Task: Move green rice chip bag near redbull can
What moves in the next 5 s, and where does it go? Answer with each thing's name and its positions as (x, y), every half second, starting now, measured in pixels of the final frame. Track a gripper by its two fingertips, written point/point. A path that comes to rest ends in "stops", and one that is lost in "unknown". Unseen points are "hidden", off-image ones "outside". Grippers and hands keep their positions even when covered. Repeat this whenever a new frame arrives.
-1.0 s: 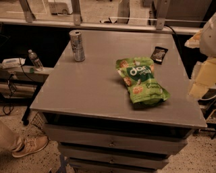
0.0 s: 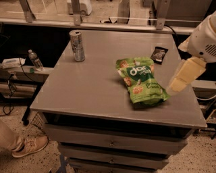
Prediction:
green rice chip bag: (142, 81) (142, 81) (142, 81) (142, 81) (142, 81) (142, 81) (142, 81) (142, 80) (141, 76) (140, 72) (138, 64)
robot gripper with yellow fingers: (168, 93)/(173, 80) (153, 90)/(159, 79) (139, 86)/(148, 78) (134, 88)/(145, 80) (133, 89)/(144, 81) (131, 87)/(146, 81) (132, 86)/(149, 82) (137, 82)/(145, 82) (139, 76)/(143, 77) (138, 72)/(142, 73) (137, 65)/(140, 66)

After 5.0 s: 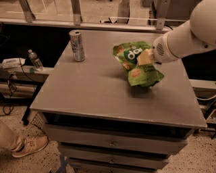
green rice chip bag: (138, 64) (135, 53) (129, 46) (118, 46) (110, 46) (107, 47) (103, 47) (100, 47) (100, 48) stops
robot gripper with yellow fingers: (137, 65)/(140, 66) (133, 52)/(137, 54) (127, 46)/(131, 48) (117, 45)/(121, 47) (109, 46)/(112, 47) (105, 46)/(108, 47) (101, 46)/(105, 48) (98, 46)/(102, 48) (97, 47)/(101, 49) (95, 47)/(101, 49) (91, 46)/(104, 50)

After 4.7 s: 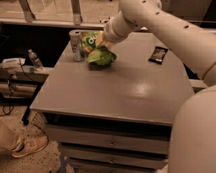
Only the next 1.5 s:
robot gripper with yellow fingers: (94, 47)/(101, 50) (90, 45)/(106, 50) (86, 43)/(111, 51) (84, 41)/(114, 52)

